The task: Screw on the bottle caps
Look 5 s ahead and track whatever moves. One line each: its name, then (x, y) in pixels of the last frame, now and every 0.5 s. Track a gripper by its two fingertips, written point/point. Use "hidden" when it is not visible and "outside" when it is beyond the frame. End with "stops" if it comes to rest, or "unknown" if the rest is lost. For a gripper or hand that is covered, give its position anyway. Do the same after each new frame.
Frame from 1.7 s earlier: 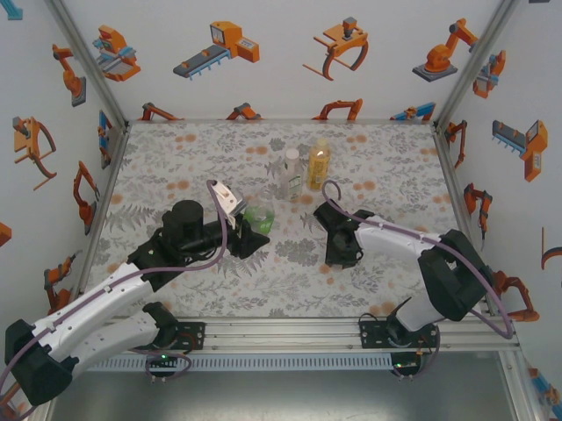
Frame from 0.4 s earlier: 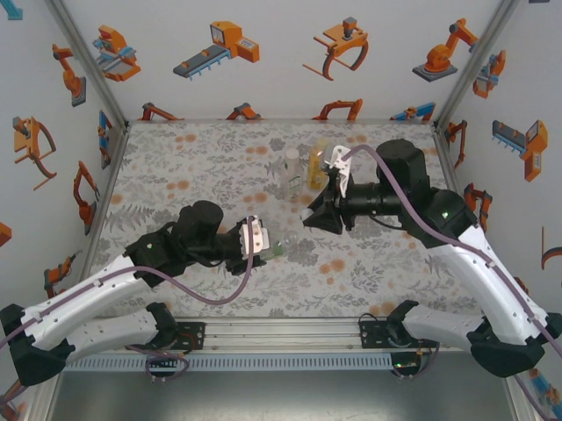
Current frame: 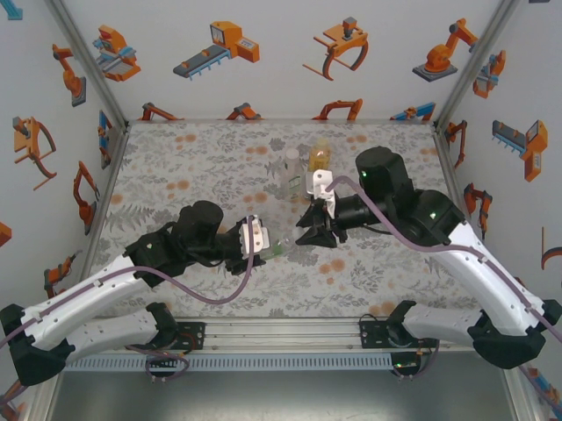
white bottle cap: (298, 233) (294, 234) (292, 235) (290, 237) (288, 240) (287, 242) (285, 247) hidden hidden hidden hidden
robot's left gripper: (271, 237)/(274, 257) (270, 236)/(273, 256) (270, 237)/(273, 257) (269, 238)/(272, 258) (270, 241)/(273, 261) (270, 244)/(272, 264) (272, 247)/(273, 267) (276, 247)/(277, 267) (277, 248)/(277, 267) (273, 248)/(274, 267) (270, 243)/(273, 261)
robot's right gripper: (291, 233)/(290, 219) (285, 236)/(285, 221) (282, 237)/(281, 222) (279, 241)/(278, 226) (279, 244)/(277, 229) (276, 248)/(275, 233) (276, 254)/(274, 239) (280, 258)/(276, 242) (280, 261)/(275, 245) (272, 246)/(274, 231) (280, 217)/(288, 215)

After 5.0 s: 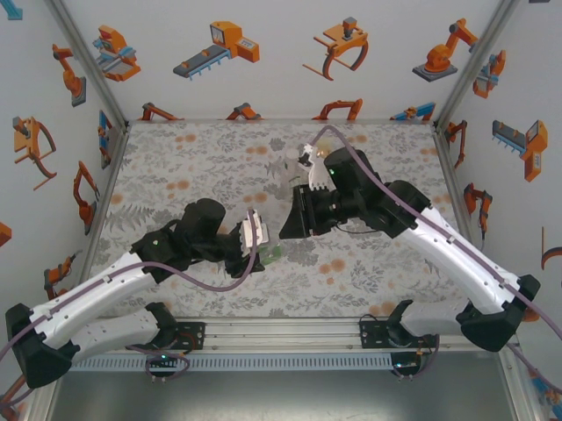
clear bottle with green label: (270, 246) (273, 237) (276, 228) (276, 220) (270, 214) stops
robot's left gripper: (270, 243)/(273, 261) (273, 235)/(277, 252) (282, 230)/(287, 247) (272, 218)/(279, 234) (267, 214)/(276, 228) (266, 213)/(275, 227) (266, 213)/(275, 227) (266, 213)/(275, 227) (266, 213)/(275, 227) (268, 213)/(276, 228) (270, 215)/(278, 229)
robot's right gripper: (279, 217)/(288, 215) (291, 204)/(299, 208) (300, 195)/(310, 197) (326, 213)/(338, 215) (329, 247)/(340, 247) (333, 246)/(344, 247) (332, 251)/(343, 251) (328, 247)/(343, 249) (329, 250)/(343, 252) (331, 253)/(343, 255) (332, 256)/(344, 257)

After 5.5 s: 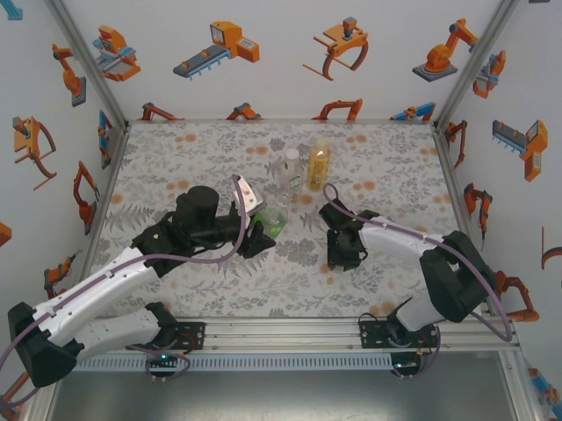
clear bottle with green label: (273, 217) (274, 219) (274, 222) (277, 234) (276, 255) (273, 257) (273, 257) (272, 258) (271, 259) (272, 261) (274, 265)
white bottle cap: hidden hidden hidden hidden (316, 230) (309, 236) (298, 245) (295, 247) (293, 250) (294, 252) (296, 255)
robot's left gripper: (272, 216)/(279, 231) (272, 216)/(279, 231) (271, 218)/(279, 232) (277, 232)/(281, 248) (275, 253)/(276, 271) (271, 255)/(272, 273) (271, 255)/(272, 273) (270, 252)/(272, 271) (268, 254)/(270, 272) (271, 260)/(271, 278) (279, 262)/(275, 280)
robot's right gripper: (332, 255)/(344, 256) (332, 254)/(344, 255) (333, 254)/(343, 254) (320, 229)/(329, 228) (310, 222)/(317, 214) (302, 232)/(305, 221) (291, 242)/(292, 230) (289, 247)/(289, 235) (284, 250)/(284, 237) (285, 254)/(284, 240) (291, 260)/(287, 245)

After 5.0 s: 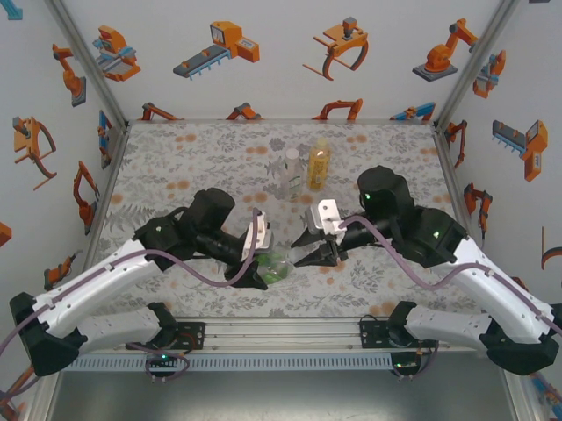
clear bottle with green label: (274, 265) (274, 261) (276, 248) (283, 241) (289, 237) (289, 248) (289, 252) (289, 253) (291, 248) (294, 242) (296, 239)
white bottle cap: (296, 255) (292, 248) hidden hidden hidden (307, 235) (307, 238) (306, 241) hidden hidden hidden
robot's left gripper: (279, 262)/(275, 280) (280, 259)/(276, 277) (276, 240)/(278, 258) (282, 237)/(285, 254) (292, 230)/(294, 249) (293, 243)/(292, 262) (293, 246)/(291, 265) (294, 248)/(292, 267) (291, 240)/(292, 259) (291, 236)/(293, 254) (300, 233)/(300, 252)
robot's right gripper: (291, 260)/(287, 244) (287, 253)/(285, 238) (283, 213)/(292, 212) (300, 210)/(309, 216) (296, 197)/(316, 201) (299, 218)/(311, 196) (298, 253)/(296, 227) (295, 247)/(294, 231) (295, 222)/(302, 215) (311, 212)/(320, 218) (307, 199)/(326, 195)

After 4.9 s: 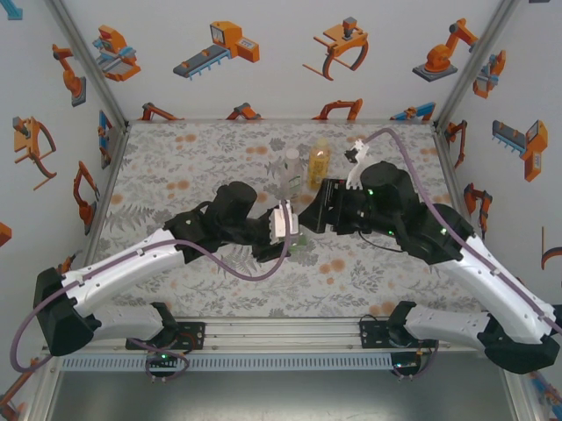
clear bottle with green label: (296, 237) (296, 250) (294, 251) (294, 248) (295, 245) (295, 242) (301, 234) (324, 208) (348, 182) (350, 168) (347, 172)
robot's left gripper: (299, 232)/(300, 250) (300, 245)/(298, 264) (300, 248)/(297, 267) (299, 249)/(297, 268) (298, 247)/(297, 265) (294, 239)/(295, 257) (295, 228)/(299, 255) (287, 223)/(293, 253) (260, 219)/(274, 253) (249, 219)/(267, 251) (249, 219)/(267, 251)
robot's right gripper: (304, 199)/(323, 200) (302, 235)/(310, 214) (298, 245)/(300, 227) (299, 242)/(301, 228) (300, 226)/(308, 219) (307, 210)/(318, 214) (308, 206)/(319, 212) (331, 180)/(342, 185) (354, 147)/(365, 149) (351, 134)/(362, 135) (348, 139)/(358, 139)

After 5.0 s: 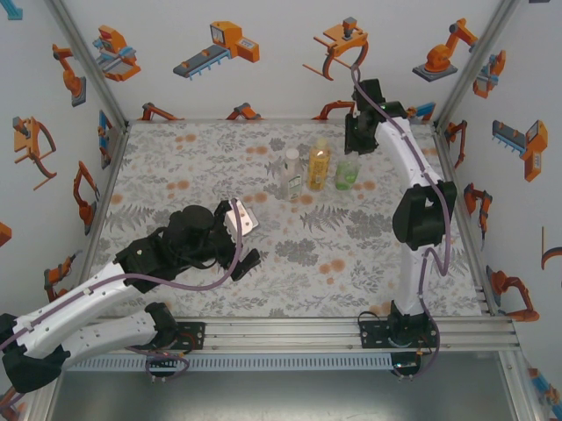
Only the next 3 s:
robot's left gripper: (249, 219)/(267, 251) (248, 219)/(266, 251) (224, 206)/(250, 229) (174, 205)/(206, 213) (169, 206)/(199, 209) (168, 200)/(195, 200) (166, 197)/(194, 197)
robot's right gripper: (348, 139)/(358, 140) (345, 139)/(358, 139) (352, 131)/(371, 131) (373, 181)/(406, 183) (372, 208)/(402, 209) (375, 202)/(404, 204) (380, 197)/(409, 201)

